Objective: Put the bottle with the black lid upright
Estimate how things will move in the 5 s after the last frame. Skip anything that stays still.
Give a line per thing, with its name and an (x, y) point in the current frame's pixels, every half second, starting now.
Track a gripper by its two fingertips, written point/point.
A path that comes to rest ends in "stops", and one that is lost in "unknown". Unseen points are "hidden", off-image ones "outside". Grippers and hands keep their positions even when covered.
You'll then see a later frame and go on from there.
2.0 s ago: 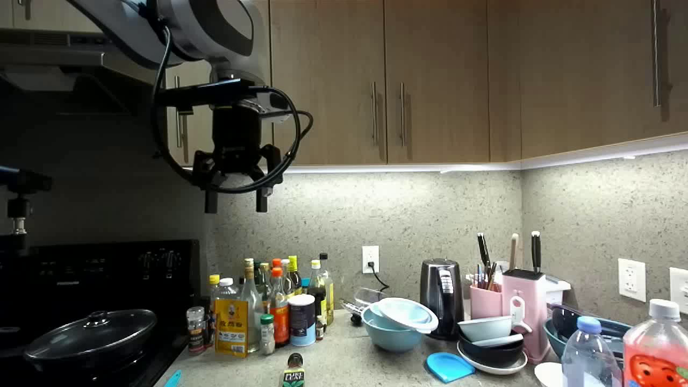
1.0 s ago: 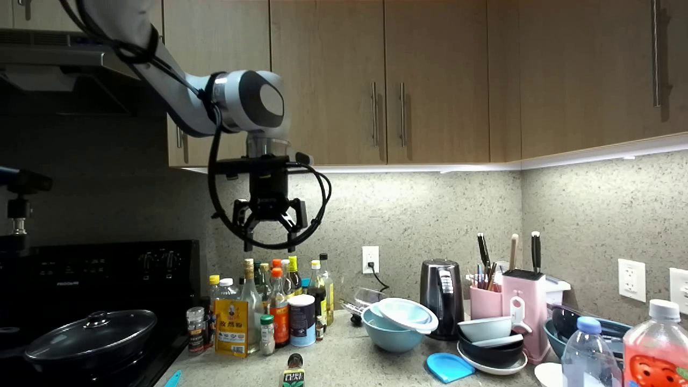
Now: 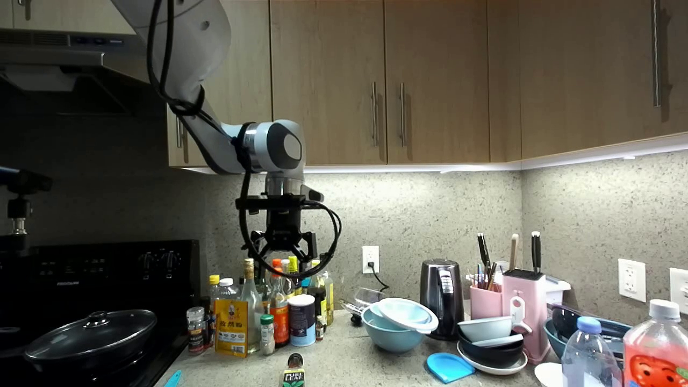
gripper: (300, 280)/(263, 279) (306, 308)/(271, 305) (312, 322)/(278, 318) (313, 325)/(279, 322) (320, 345)/(287, 340) (314, 350)/(282, 345) (315, 356)/(282, 351) (317, 364)/(285, 359) (307, 365)/(274, 362) (313, 370)/(279, 368) (321, 375)/(286, 372)

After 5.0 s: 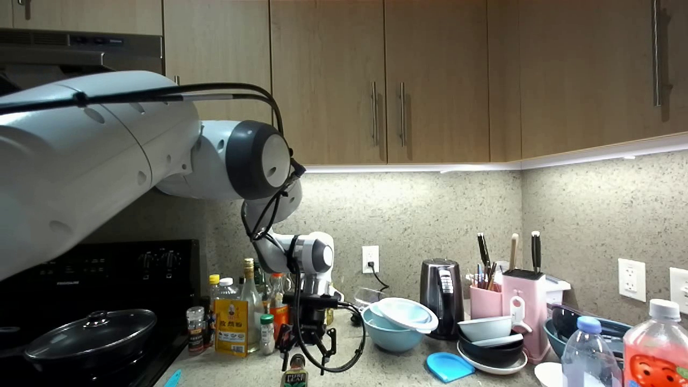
dark bottle with black lid: (295, 378) (294, 378) (294, 378) (295, 375) (295, 366) (286, 355) (283, 351) (281, 346) (279, 341) (282, 335) (288, 329)
gripper: (321, 375)/(286, 372) (307, 380)/(272, 378) outside/(274, 385) outside/(281, 385) (306, 373)/(283, 372) (291, 348)/(270, 346) (287, 344)/(266, 342) (284, 339)/(265, 334) (287, 331)/(269, 325) (288, 323)/(271, 317) (292, 319)/(275, 314)

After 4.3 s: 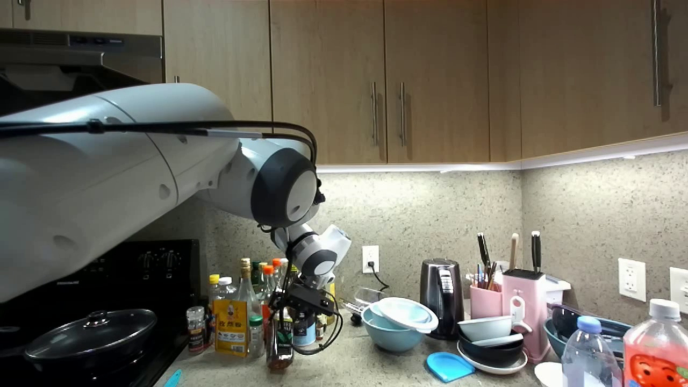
dark bottle with black lid: (279, 338) (285, 332) (291, 326) (297, 320) (296, 319) (286, 322) (275, 327) stops
gripper: (287, 327)/(270, 320) (290, 320)/(273, 314) (294, 317)/(277, 312) (301, 311)/(285, 309) (302, 310)/(287, 308) (292, 310)/(276, 306) (286, 296)/(262, 290) stops

